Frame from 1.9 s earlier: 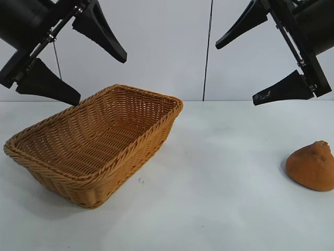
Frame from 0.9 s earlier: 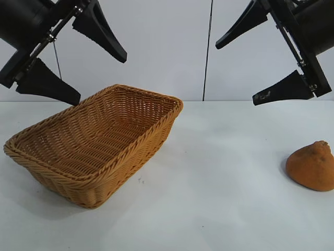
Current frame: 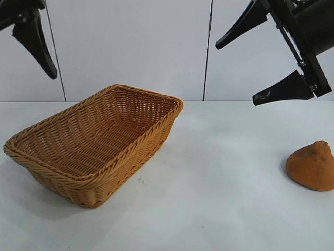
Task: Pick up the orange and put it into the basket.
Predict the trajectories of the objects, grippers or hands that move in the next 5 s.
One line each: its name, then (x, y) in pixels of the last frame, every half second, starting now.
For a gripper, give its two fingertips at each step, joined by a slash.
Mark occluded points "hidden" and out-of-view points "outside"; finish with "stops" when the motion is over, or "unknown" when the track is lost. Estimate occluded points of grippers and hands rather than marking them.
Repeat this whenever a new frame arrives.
brown wicker basket: (93, 145) (93, 145) (93, 145) (101, 141) (115, 134) (138, 135) (142, 145) (145, 153) stops
left gripper: (54, 77)/(0, 97) (48, 104)/(0, 133) (67, 144)/(10, 186) (68, 162)/(29, 192) (56, 152)/(39, 159) (72, 144)/(55, 140) (81, 149)/(56, 148) (95, 146)/(56, 154) (82, 102)/(31, 114) (46, 61)/(2, 69) outside
right gripper: (217, 47)/(254, 101) (217, 47)/(254, 101) (218, 50)/(256, 102) (219, 52)/(257, 104) stops

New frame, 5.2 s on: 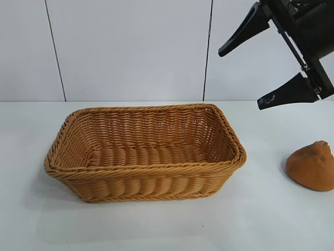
orange with knobbed top: (312, 166) (312, 166) (312, 166) (312, 166) (312, 166) (313, 165) (315, 164) (320, 112) (290, 69) (217, 85) (182, 124)
right gripper: (220, 54)/(258, 106) (222, 50)/(262, 99) (235, 27)/(281, 68) (281, 53)/(325, 73) (303, 96)/(333, 105) (307, 132)/(333, 132) (315, 153)/(333, 146) (318, 105)/(333, 98) (289, 63)/(305, 55) (214, 79)/(233, 69) (178, 120)/(195, 111)

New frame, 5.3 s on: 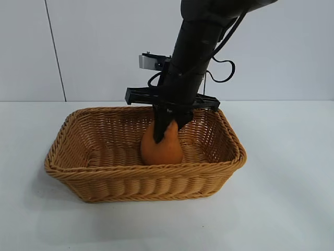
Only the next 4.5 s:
right gripper: (157, 142)/(173, 134) (141, 124)/(190, 123) (145, 86)/(196, 83) (194, 54)/(244, 51) (276, 47)/(326, 47) (296, 45)/(333, 46) outside outside outside outside

